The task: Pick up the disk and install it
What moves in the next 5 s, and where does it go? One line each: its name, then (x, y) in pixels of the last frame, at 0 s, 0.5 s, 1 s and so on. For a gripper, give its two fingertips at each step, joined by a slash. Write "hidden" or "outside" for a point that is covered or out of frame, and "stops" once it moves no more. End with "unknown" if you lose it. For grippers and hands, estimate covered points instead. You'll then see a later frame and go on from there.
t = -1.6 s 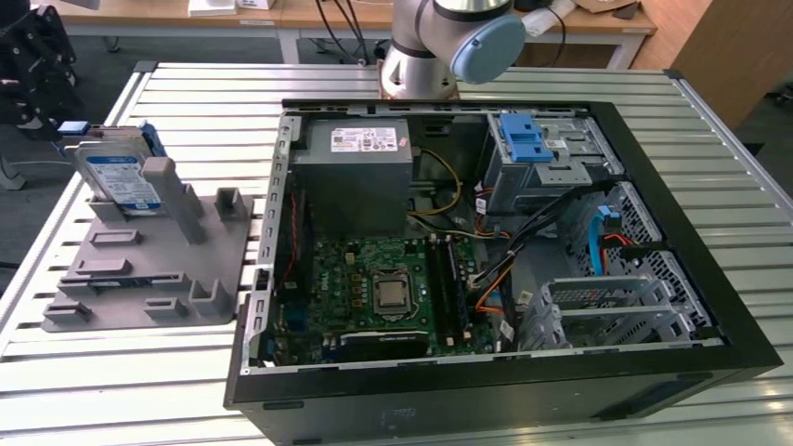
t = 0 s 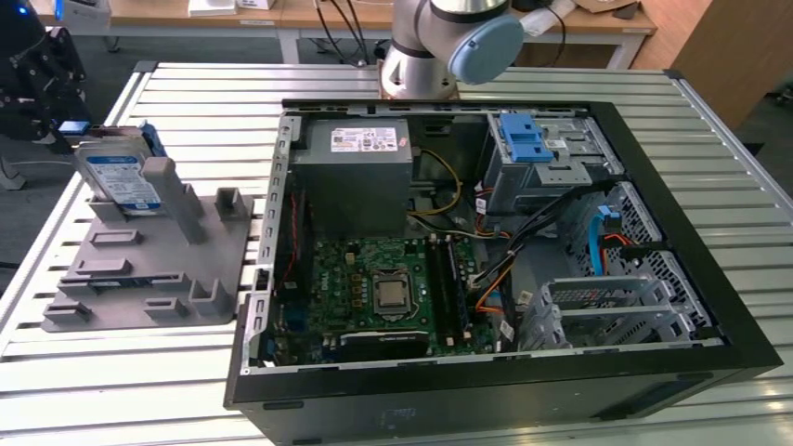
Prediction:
black robot gripper: (69, 152)/(88, 121) (71, 153)/(89, 123) (73, 154)/(90, 124) (74, 155)/(91, 126) (76, 156)/(92, 127) (78, 157)/(94, 129) (79, 160)/(95, 130) (81, 162)/(97, 133) stops

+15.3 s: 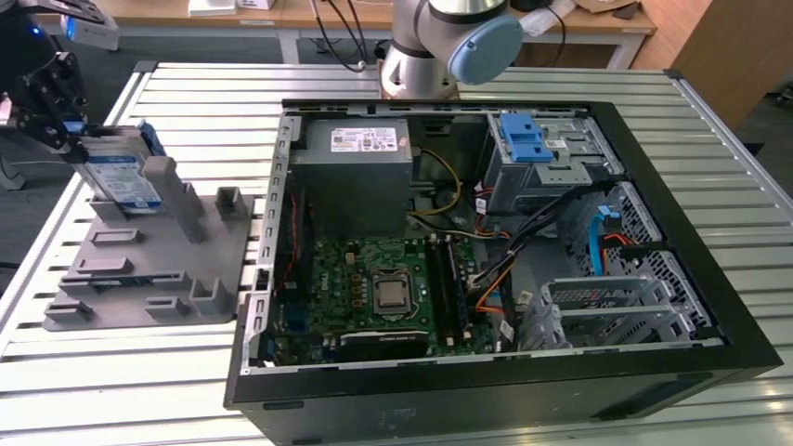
black robot gripper: (83, 161)/(90, 144) (83, 161)/(90, 142) (82, 160)/(90, 142) (81, 159)/(89, 141) (81, 159)/(88, 140) (80, 157)/(88, 140) (79, 156)/(87, 139) (78, 154)/(85, 136) (76, 152)/(84, 133) (75, 149)/(82, 131) (72, 147)/(80, 128)

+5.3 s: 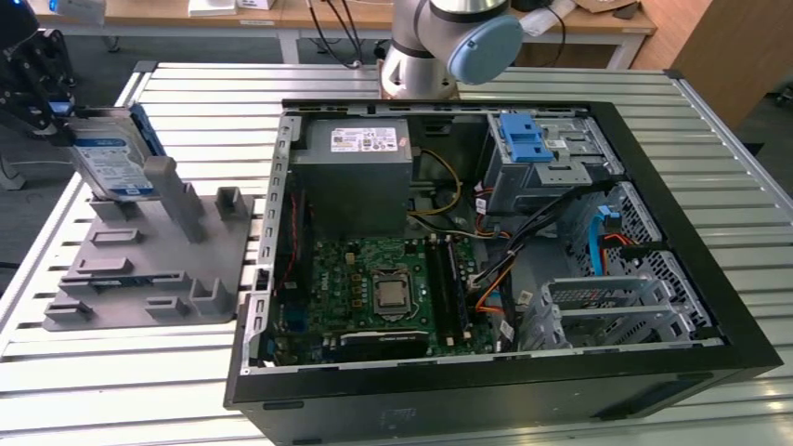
hard disk in blue caddy: (114, 154) (112, 151) (111, 147) (109, 144) (107, 140) (106, 137) (104, 135) (103, 133) (102, 130) stops
black robot gripper: (71, 145)/(79, 126) (68, 141)/(77, 122) (66, 137)/(74, 118) (62, 134)/(71, 114) (59, 130)/(68, 110) (57, 127)/(66, 107) (56, 124)/(64, 104) (54, 121)/(63, 101) (52, 119)/(61, 99) (50, 116)/(59, 96) (48, 113)/(56, 93)

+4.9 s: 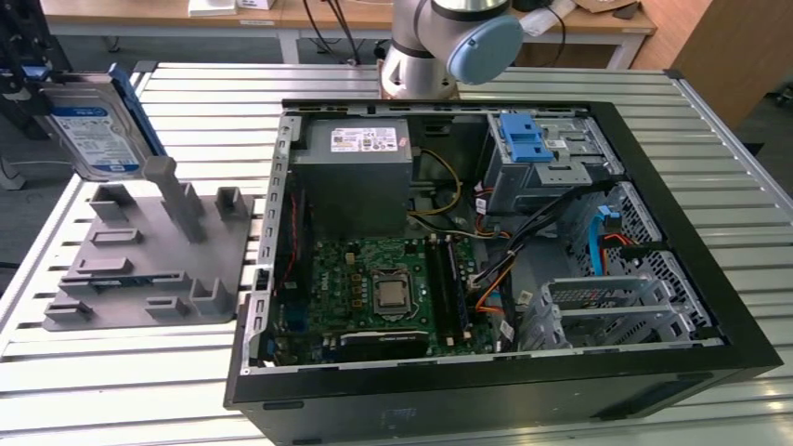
hard disk in blue caddy: (100, 126) (98, 123) (96, 120) (95, 117) (93, 113) (91, 109) (89, 105) (87, 101) (83, 95) (79, 88) (74, 78)
black robot gripper: (48, 114)/(57, 94) (46, 109)/(54, 90) (43, 106)/(52, 86) (40, 102)/(49, 82) (37, 98)/(45, 79) (34, 94)/(43, 75) (31, 90)/(40, 71) (27, 84)/(36, 64) (22, 77)/(31, 57) (16, 68)/(25, 48) (9, 56)/(17, 37)

